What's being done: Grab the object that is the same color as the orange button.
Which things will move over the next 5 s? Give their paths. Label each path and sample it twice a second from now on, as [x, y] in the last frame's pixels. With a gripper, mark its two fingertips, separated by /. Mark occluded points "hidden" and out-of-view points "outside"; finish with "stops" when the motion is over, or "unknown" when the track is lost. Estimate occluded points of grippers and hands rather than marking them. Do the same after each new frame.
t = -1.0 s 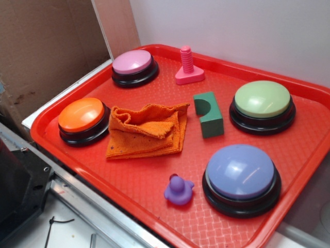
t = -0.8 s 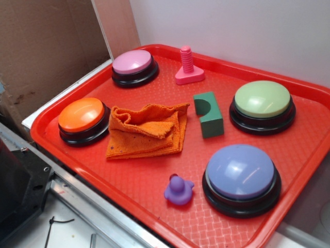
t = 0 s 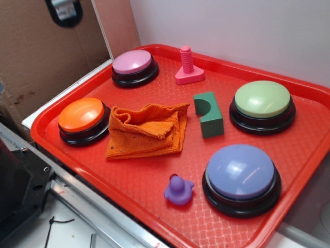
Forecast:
folded orange cloth: [146, 131] [146, 131] [146, 131] [146, 132] [145, 132] [141, 113] [134, 81] [71, 18] hidden hidden hidden
robot's right gripper: [72, 2]/[78, 27] [97, 63]/[88, 90] [120, 91]/[112, 118] [127, 119]/[118, 147] [115, 137]/[111, 161] [110, 133]/[109, 146] [93, 73]/[95, 80] outside outside outside outside

